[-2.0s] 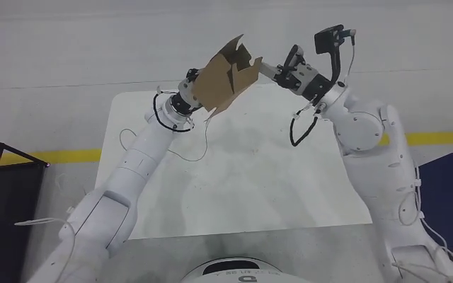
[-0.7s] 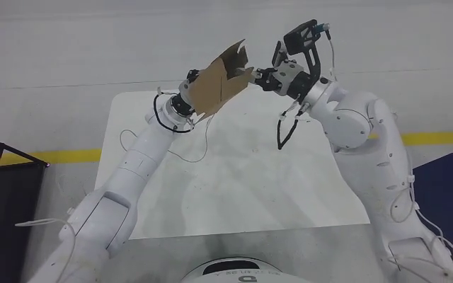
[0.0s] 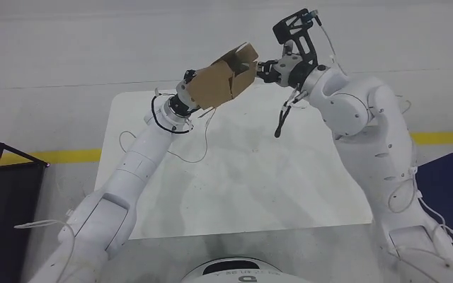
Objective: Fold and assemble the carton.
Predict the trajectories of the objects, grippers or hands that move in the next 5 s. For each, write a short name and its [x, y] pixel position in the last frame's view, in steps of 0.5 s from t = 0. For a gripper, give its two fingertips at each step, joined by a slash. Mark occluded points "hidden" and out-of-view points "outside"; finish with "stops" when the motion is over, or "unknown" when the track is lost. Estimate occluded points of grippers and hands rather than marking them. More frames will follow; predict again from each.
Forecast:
brown cardboard carton: [222, 79] [219, 78] [216, 73] [214, 73] [215, 82] [216, 86] [218, 90] stops
robot's left gripper: [217, 66]/[216, 66] [214, 65]/[214, 65] [209, 62]/[208, 62] [205, 57]/[204, 57] [215, 71]/[214, 71] [217, 74]/[217, 73] [217, 77]/[216, 77] stops
robot's right gripper: [240, 69]/[281, 45] [236, 71]/[279, 41] [241, 48]/[289, 21] [253, 51]/[290, 27] [245, 62]/[274, 42] [230, 75]/[258, 51] [244, 60]/[275, 28] [228, 67]/[262, 38] [235, 68]/[270, 32] [228, 77]/[264, 47] [225, 84]/[260, 51]

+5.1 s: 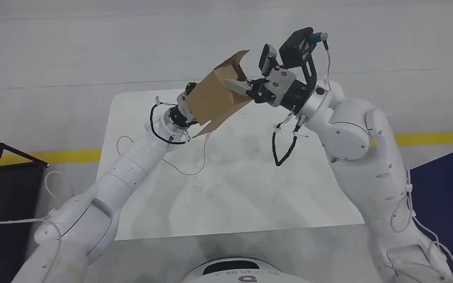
brown cardboard carton: [218, 93] [216, 97] [216, 99] [217, 100] [218, 103] [219, 105] stops
robot's left gripper: [218, 81]/[217, 80] [214, 84]/[214, 83] [213, 84]/[212, 84] [212, 86]/[212, 86] [215, 92]/[215, 91] stops
robot's right gripper: [224, 86]/[258, 52] [235, 77]/[266, 41] [248, 76]/[265, 43] [318, 49]/[257, 74] [283, 59]/[240, 86] [263, 69]/[234, 91] [267, 69]/[239, 93] [248, 83]/[237, 96] [241, 98]/[238, 107] [242, 97]/[247, 109] [244, 90]/[257, 103]

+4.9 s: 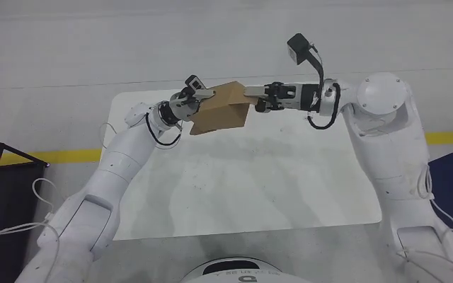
brown cardboard carton: [221, 107] [220, 107] [217, 107] [216, 103] [215, 99] [218, 99] [212, 93] [213, 97] [219, 128] [225, 155] [236, 165]
robot's left gripper: [218, 94]/[217, 93] [217, 93]/[217, 92] [217, 92]/[217, 92] [216, 91]/[216, 90] [211, 84]/[210, 84] [216, 84]/[215, 84] [207, 77]/[207, 76] [219, 80]/[219, 80] [231, 144]/[231, 144] [230, 147]/[251, 136] [229, 116]/[234, 76]
robot's right gripper: [244, 89]/[255, 100] [243, 101]/[263, 111] [233, 101]/[251, 113] [228, 104]/[248, 115] [238, 93]/[253, 107] [232, 92]/[246, 105] [239, 78]/[251, 92] [295, 61]/[289, 76] [334, 86]/[317, 99] [319, 106]/[303, 116] [293, 115]/[293, 116]

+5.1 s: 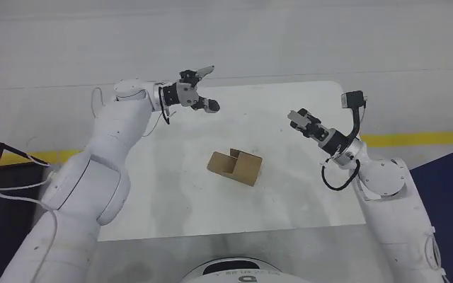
brown cardboard carton: [238, 167] [238, 167] [238, 167] [238, 167] [236, 164] [230, 145] [232, 113] [237, 119] [241, 120] [244, 125] [240, 128]
robot's left gripper: [219, 109]/[213, 66] [180, 109]/[143, 72] [150, 117]/[100, 79] stops
robot's right gripper: [291, 114]/[292, 113] [271, 130]/[278, 117] [236, 180]/[246, 139] [226, 169]/[245, 135] [229, 162]/[235, 147] [219, 124]/[219, 123] [242, 102]/[242, 102] [247, 104]/[247, 104] [242, 107]/[255, 103] [242, 113]/[260, 107] [256, 115]/[269, 115]

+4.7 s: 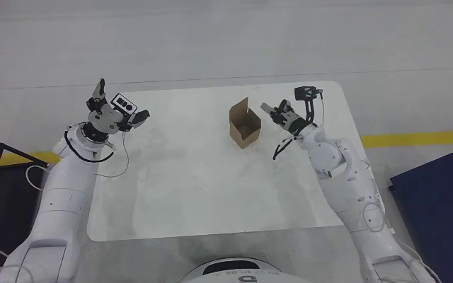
brown cardboard carton: [244, 125] [236, 130] [235, 130] [234, 131] [234, 131] [234, 131] [234, 131] [234, 131] [234, 132] [240, 132] [243, 133]
robot's left gripper: [150, 117]/[100, 79] [150, 117]/[100, 79] [150, 117]/[100, 79] [182, 137]/[155, 99] [190, 152]/[192, 126] [204, 148]/[213, 129] [211, 142]/[221, 123] [215, 139]/[225, 121] [216, 139]/[226, 121] [213, 139]/[223, 122] [207, 139]/[219, 127]
robot's right gripper: [260, 105]/[280, 104] [246, 124]/[263, 121] [242, 120]/[261, 117] [240, 120]/[264, 118] [249, 116]/[268, 122] [241, 126]/[260, 132] [245, 115]/[261, 125] [239, 125]/[255, 131] [236, 130]/[249, 132] [245, 131]/[245, 131] [251, 135]/[252, 135]

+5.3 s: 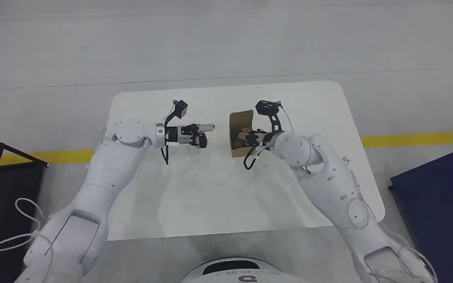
brown cardboard carton: [242, 135] [239, 137] [236, 136] [228, 132] [227, 129] [221, 131] [219, 137] [217, 143] [217, 143] [211, 144] [208, 146]
robot's left gripper: [206, 141]/[214, 127] [202, 148]/[219, 137] [208, 143]/[227, 134] [220, 139]/[228, 136] [221, 135]/[222, 135] [214, 138]/[214, 138] [199, 136]/[220, 130] [174, 134]/[195, 115] [180, 159]/[202, 147] [171, 177]/[201, 167] [175, 170]/[205, 158]
robot's right gripper: [236, 135]/[257, 136] [245, 130]/[253, 134] [245, 132]/[252, 136] [240, 134]/[247, 137] [241, 131]/[248, 134] [245, 134]/[255, 133] [234, 148]/[251, 134] [219, 155]/[239, 132] [214, 147]/[230, 120] [206, 147]/[220, 120] [203, 167]/[215, 136]

